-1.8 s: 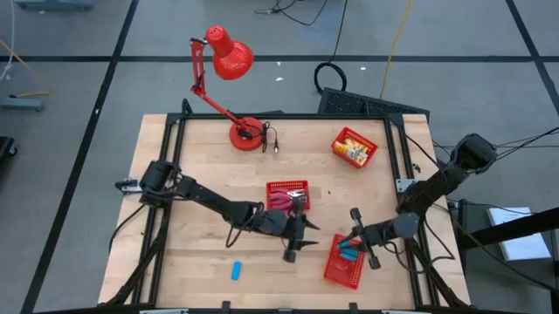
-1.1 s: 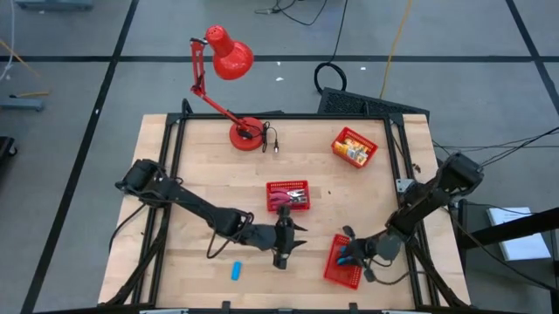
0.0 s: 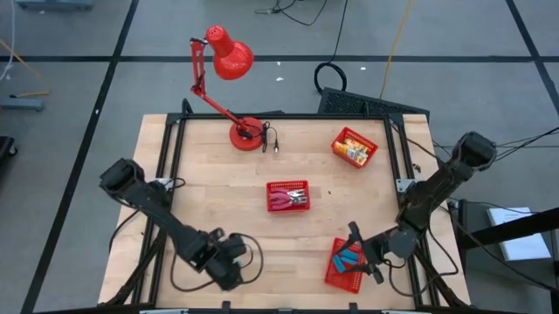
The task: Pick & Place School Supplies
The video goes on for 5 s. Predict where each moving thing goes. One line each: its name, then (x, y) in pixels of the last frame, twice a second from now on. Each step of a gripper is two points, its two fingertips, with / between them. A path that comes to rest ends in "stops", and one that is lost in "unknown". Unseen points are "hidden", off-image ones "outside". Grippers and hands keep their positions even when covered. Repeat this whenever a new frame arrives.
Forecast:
blue eraser: hidden (236, 270) hidden hidden (251, 260) (267, 249) hidden hidden hidden hidden hidden
robot's left gripper: (236, 254)/(240, 265) (233, 263)/(242, 275) (231, 272)/(241, 283) (233, 270)/(239, 275) (241, 268)/(243, 270) (270, 246)/(270, 246) (262, 252)/(263, 255) (266, 238)/(266, 253) (266, 241)/(267, 251) (268, 242)/(268, 244) (282, 241)/(282, 241)
robot's right gripper: (343, 272)/(335, 255) (349, 272)/(341, 255) (351, 273)/(343, 257) (350, 272)/(342, 256) (348, 269)/(342, 255) (338, 256)/(334, 242) (337, 253)/(332, 238) stops

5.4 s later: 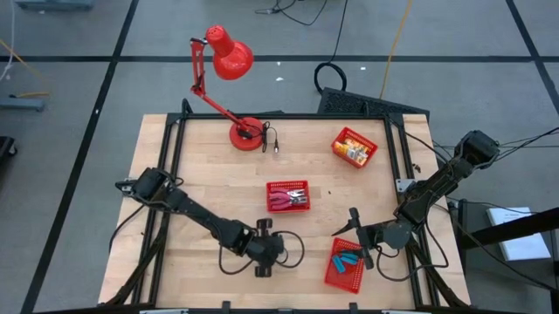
blue eraser: hidden hidden hidden hidden (309, 233) (314, 218) (315, 219) (315, 220) (315, 221) (317, 222) (320, 223)
robot's left gripper: (279, 249)/(279, 249) (277, 236)/(275, 249) (279, 235)/(278, 241) (293, 234)/(293, 236) (315, 232)/(315, 234) (320, 218)/(320, 221) (322, 217)/(322, 219) (322, 216)/(322, 219) (323, 218)/(323, 220) (323, 220)/(323, 224) (319, 224)/(318, 236)
robot's right gripper: (336, 251)/(332, 236) (336, 251)/(332, 237) (336, 251)/(333, 236) (336, 251)/(332, 236) (340, 236)/(336, 220) (325, 229)/(321, 213) (319, 228)/(316, 215) (317, 224)/(316, 216) (313, 222)/(313, 220) stops

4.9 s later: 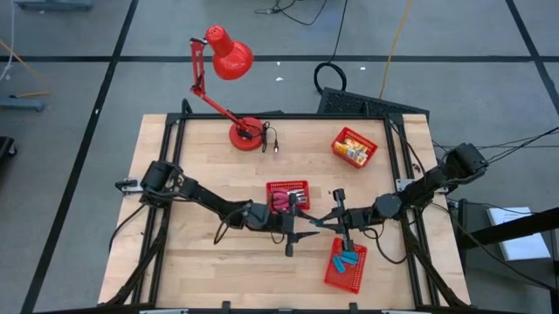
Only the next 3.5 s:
blue eraser: (318, 222) (328, 228) (341, 251) (343, 263) stops
robot's left gripper: (321, 222)/(320, 234) (304, 225)/(305, 237) (295, 217)/(297, 228) (291, 213)/(293, 223) (290, 213)/(292, 224) (268, 204)/(270, 216) (207, 209)/(207, 221) (203, 210)/(202, 220)
robot's right gripper: (314, 222)/(314, 221) (324, 231)/(324, 231) (341, 263)/(341, 263) (339, 267)/(339, 267) (341, 277)/(339, 270) (343, 267)/(338, 250) (370, 236)/(366, 222) (374, 222)/(372, 213)

